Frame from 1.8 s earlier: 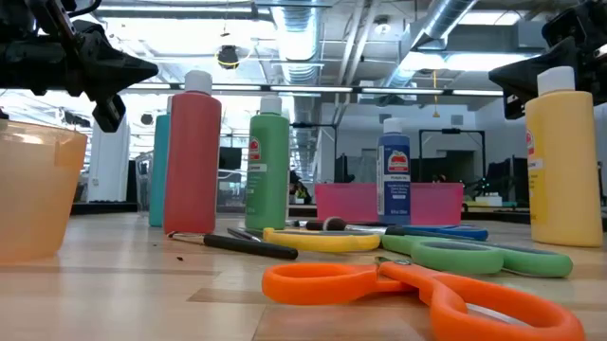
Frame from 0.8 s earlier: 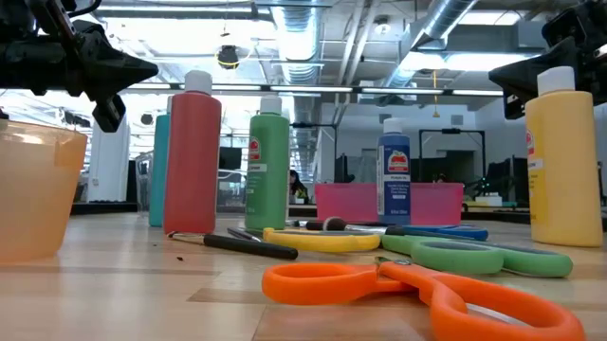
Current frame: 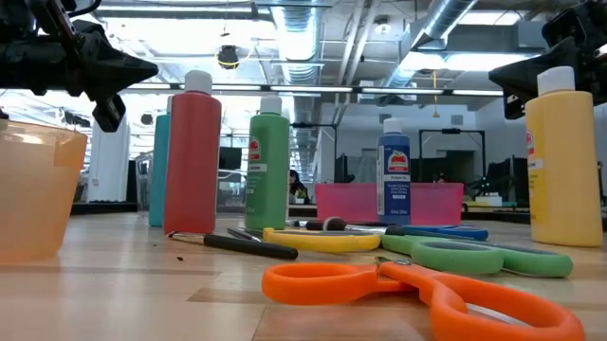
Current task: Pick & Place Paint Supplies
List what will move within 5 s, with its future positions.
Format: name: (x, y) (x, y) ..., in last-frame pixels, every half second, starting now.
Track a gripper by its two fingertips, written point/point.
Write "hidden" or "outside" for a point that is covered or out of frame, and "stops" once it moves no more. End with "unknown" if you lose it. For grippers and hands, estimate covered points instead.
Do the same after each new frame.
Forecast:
blue paint bottle: (394, 173) (394, 173) (394, 173) (394, 173) (394, 173) (394, 173) (394, 173) (394, 173) (392, 168) (389, 153) (375, 162)
robot's left gripper: (158, 71)/(158, 70) (159, 69)/(159, 68) (163, 72)/(163, 71) (166, 65)/(165, 64) (166, 56)/(165, 55) stops
robot's right gripper: (492, 78)/(491, 79) (492, 78)/(491, 79) (489, 43)/(487, 45) (470, 23)/(471, 24) (440, 29)/(451, 38) (406, 84)/(416, 92) (382, 110)/(384, 120) (379, 122)/(380, 132) (382, 129)/(383, 133) (379, 106)/(380, 112) (355, 73)/(358, 76)

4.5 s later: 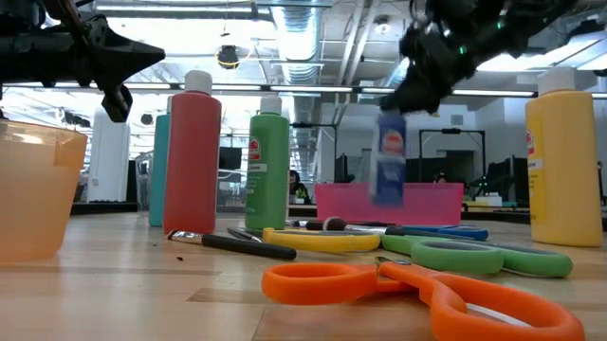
blue paint bottle: (389, 153) (375, 162) (361, 171) (347, 180) stops
robot's right gripper: (379, 106)/(380, 112) (355, 73)/(358, 76) (342, 130)/(346, 131) (337, 149)/(341, 150) (340, 150)/(346, 152) (339, 150)/(347, 152) (352, 94)/(360, 105) outside/(465, 19) (567, 8)/(541, 57) (580, 57)/(537, 89) (573, 82)/(536, 104)

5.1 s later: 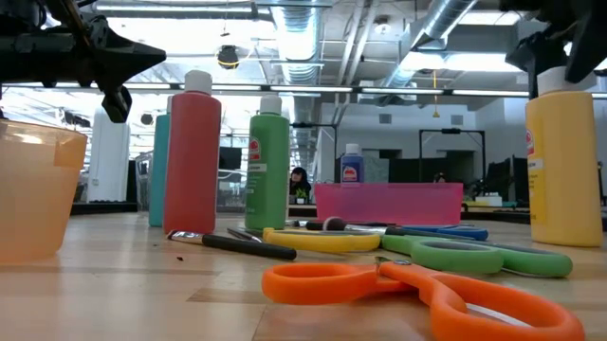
yellow paint bottle: (563, 161) (537, 133) (511, 106) (462, 86) (402, 109) (383, 164) (378, 179) stops
robot's right gripper: (571, 84)/(538, 105) (560, 90)/(544, 100) (551, 76)/(535, 88) (462, 6)/(457, 17) (406, 77)/(408, 79) (381, 133)/(384, 133) (372, 150)/(374, 150) (373, 150)/(376, 151) (373, 151)/(377, 151) (360, 114)/(366, 116) (340, 17)/(338, 30)

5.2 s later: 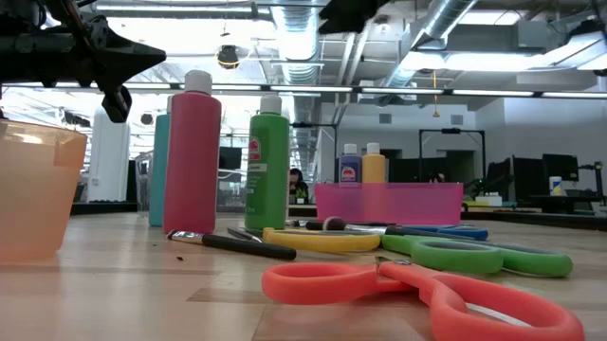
white paint bottle: (278, 171) (278, 171) (278, 171) (278, 171) (278, 171) (278, 171) (277, 148) (316, 123) (357, 124) (351, 162) (346, 176)
robot's right gripper: (319, 19)/(317, 34) (275, 83)/(272, 96) (267, 106)/(265, 117) (267, 119)/(265, 130) (270, 122)/(268, 131) (271, 127)/(270, 132) (275, 115)/(274, 119) (316, 66)/(318, 71) (356, 87)/(359, 91) (343, 132)/(348, 134) (337, 144)/(342, 145)

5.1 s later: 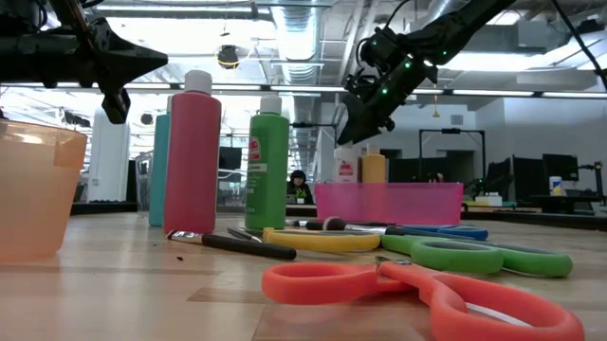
robot's right gripper: (338, 143)/(343, 145) (336, 141)/(341, 143) (336, 141)/(342, 143) (333, 148)/(339, 150) (333, 150)/(339, 151) (333, 149)/(339, 151) (331, 148)/(339, 150) (330, 143)/(340, 146) (335, 37)/(337, 48) (299, 38)/(290, 51) (276, 66)/(263, 80)

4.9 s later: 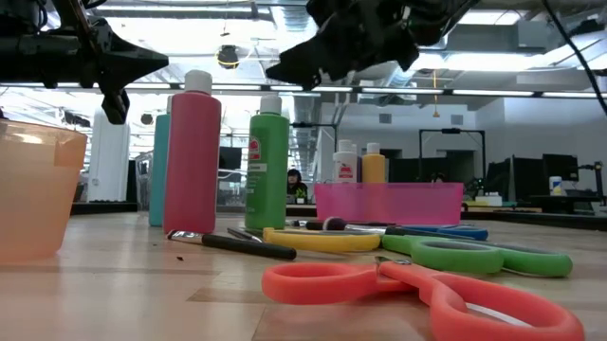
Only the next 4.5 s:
green paint bottle: (267, 166) (267, 166) (267, 166) (267, 166) (268, 166) (283, 116) (308, 101) (337, 126) (343, 149) (336, 167)
robot's right gripper: (283, 57)/(269, 72) (269, 83)/(258, 96) (263, 84)/(254, 97) (260, 97)/(254, 108) (263, 106)/(258, 112) (276, 68)/(273, 75) (324, 57)/(327, 62) (336, 95)/(340, 98) (332, 107)/(337, 110) (319, 130)/(324, 133)

